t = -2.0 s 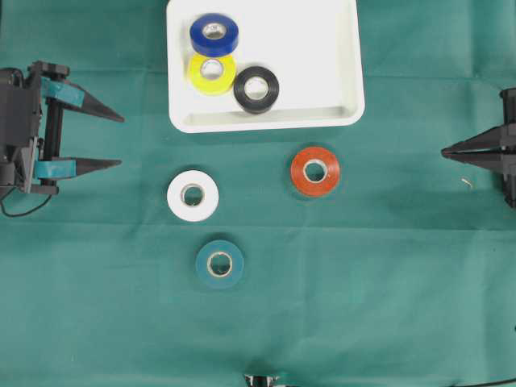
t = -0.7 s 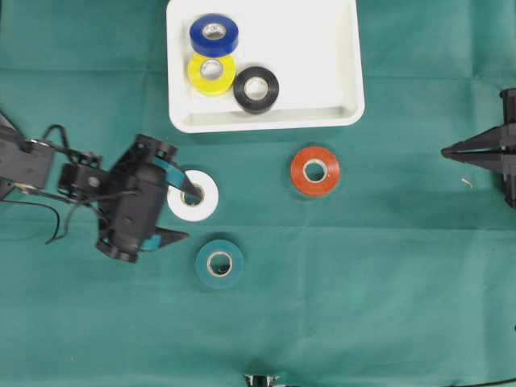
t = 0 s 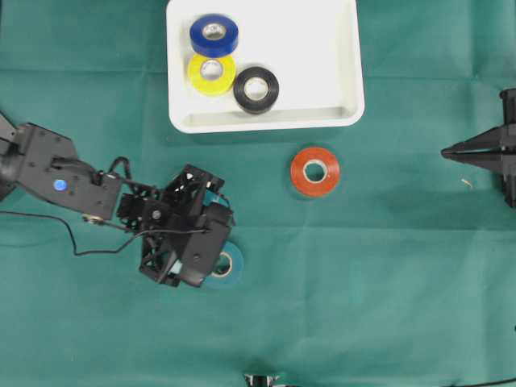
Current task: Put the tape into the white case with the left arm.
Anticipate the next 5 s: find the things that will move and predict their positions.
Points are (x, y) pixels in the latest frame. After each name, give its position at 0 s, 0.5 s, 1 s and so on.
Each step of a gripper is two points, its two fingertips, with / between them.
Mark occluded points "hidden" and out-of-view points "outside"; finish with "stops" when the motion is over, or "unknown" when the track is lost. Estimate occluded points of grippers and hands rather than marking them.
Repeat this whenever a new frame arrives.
teal tape roll: (219, 264) (219, 264) hidden hidden hidden (232, 239) (251, 151) (261, 77) (261, 41) (264, 38) (265, 36)
robot's left gripper: (236, 223)/(219, 261) (238, 227)/(221, 263) (241, 231)/(227, 262) (234, 242)/(229, 254) (235, 251)/(229, 263) (245, 221)/(240, 233) (262, 124)/(260, 138) (269, 46)/(269, 60) (264, 10)/(266, 24) outside/(267, 41) (254, 10)/(258, 62)

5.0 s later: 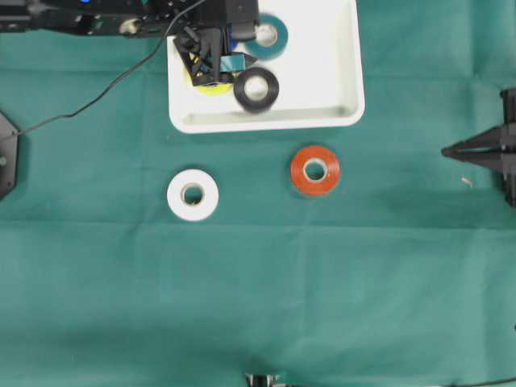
robot's left gripper: (253, 9)/(258, 61) (247, 76)/(245, 133) (213, 121)/(205, 178) (170, 120)/(163, 178) (152, 119)/(144, 177) (152, 119)/(145, 177) (191, 136)/(181, 192) (249, 153)/(238, 206) (285, 163)/(273, 214) (305, 164)/(294, 213) (318, 170)/(307, 216)

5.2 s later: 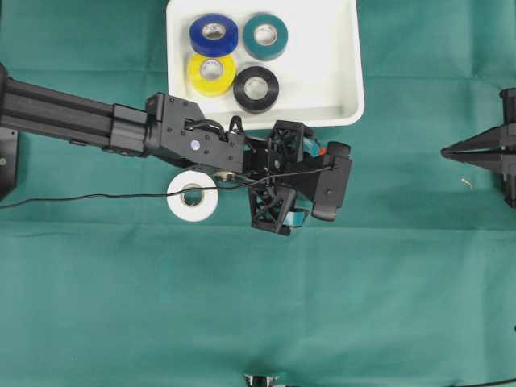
red tape roll: (314, 171) (314, 171) (314, 169) (313, 166) (312, 164) (310, 117) (307, 74) (309, 80) (307, 90) stops
robot's left gripper: (322, 168)/(311, 214) (322, 178)/(315, 206) (319, 184)/(316, 198) (320, 178)/(317, 193) (317, 177)/(314, 192) (316, 123)/(314, 138) (315, 80)/(316, 94) (317, 85)/(316, 99) (323, 75)/(321, 116) (315, 102)/(309, 144) (275, 131)/(266, 174)

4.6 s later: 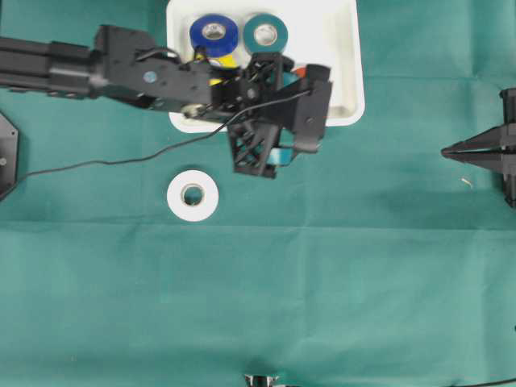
white tape roll: (193, 195) (193, 195) (193, 195) (193, 195) (193, 195) (193, 195) (193, 195) (196, 195) (211, 193) (225, 192) (256, 138)
robot's left gripper: (307, 111)/(301, 153) (266, 131)/(257, 175) (226, 140)/(216, 184) (180, 155)/(172, 197) (187, 162)/(178, 202) (201, 160)/(194, 197) (207, 162)/(201, 196) (206, 172)/(203, 186) (223, 175)/(220, 190) (235, 172)/(231, 188) (268, 109)/(266, 124)

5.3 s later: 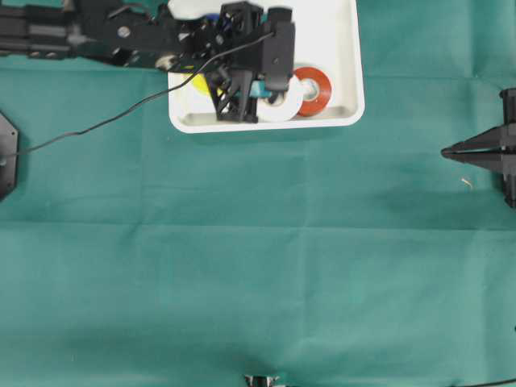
white tape roll: (275, 94) (295, 61) (302, 53) (309, 44) (314, 40) stops
robot's left gripper: (284, 69)/(284, 84) (303, 34)/(302, 49) (308, 15)/(307, 57) (305, 23)/(304, 62) (276, 81)/(271, 120) (243, 128)/(239, 167) (235, 141)/(231, 180) (212, 135)/(208, 175) (176, 131)/(172, 172) (154, 131)/(150, 171) (127, 128)/(122, 169)

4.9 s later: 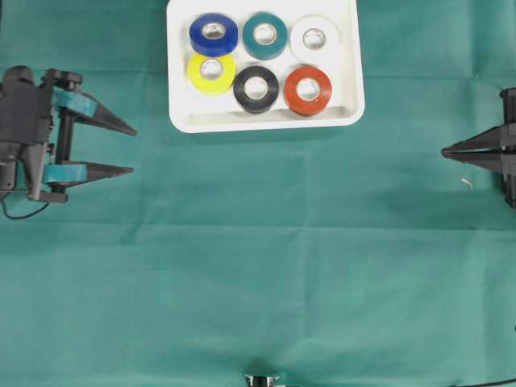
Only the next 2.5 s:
robot's left gripper: (133, 129)/(128, 169) (107, 127)/(103, 168) (91, 127)/(86, 167) (79, 128)/(75, 168) (75, 130)/(71, 170) (75, 130)/(71, 169)

